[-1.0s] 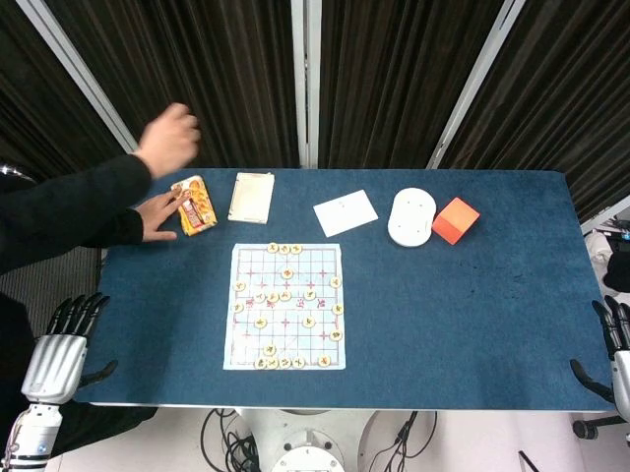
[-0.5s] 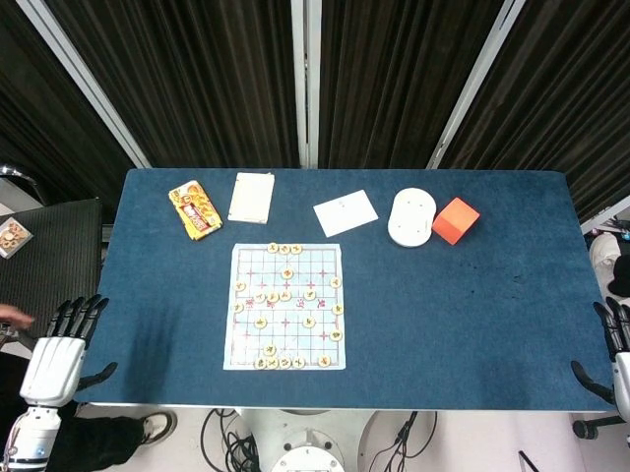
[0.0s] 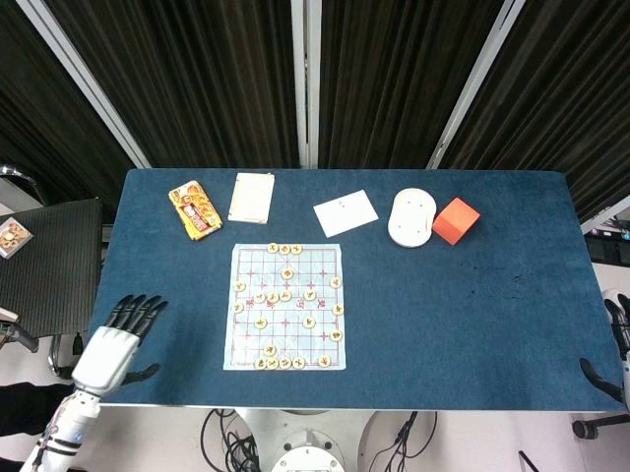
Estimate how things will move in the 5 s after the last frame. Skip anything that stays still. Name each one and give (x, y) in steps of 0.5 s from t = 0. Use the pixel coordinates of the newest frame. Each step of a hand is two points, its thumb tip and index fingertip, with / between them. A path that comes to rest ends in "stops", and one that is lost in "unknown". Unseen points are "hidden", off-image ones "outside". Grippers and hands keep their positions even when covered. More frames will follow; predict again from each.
left robot hand: (159, 366)/(167, 302) (218, 353)/(252, 322) (262, 355)/(280, 343) (270, 355)/(292, 347) (272, 354)/(293, 345) (271, 354)/(291, 346) (270, 355)/(289, 348) (268, 357)/(286, 351) (268, 354)/(286, 344) (264, 336)/(285, 324) (271, 316)/(289, 300)
right robot hand: (581, 359)/(604, 299) (603, 360)/(611, 324) (609, 363)/(611, 324) (618, 366)/(611, 324) (618, 366)/(611, 324) (616, 367)/(611, 324) (616, 367)/(611, 324) (615, 367)/(611, 324) (612, 366)/(611, 324) (606, 364)/(611, 324) (601, 365)/(611, 324)

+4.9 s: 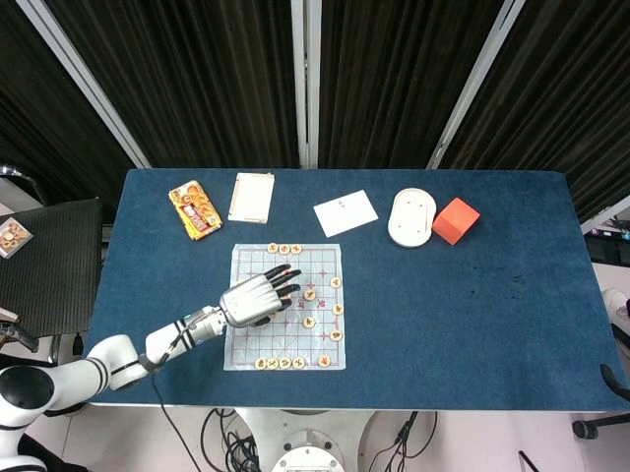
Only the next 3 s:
left robot hand: (270, 320)/(290, 303) (275, 302)/(283, 290) (273, 304)/(282, 292) (273, 302)/(283, 291) (271, 300)/(285, 287) (222, 305)/(237, 273) (175, 312)/(187, 262)
right robot hand: (601, 365)/(611, 324) (600, 366)/(611, 324) (603, 365)/(611, 324) (603, 366)/(611, 324) (605, 366)/(611, 324) (598, 363)/(611, 324) (590, 360)/(611, 324)

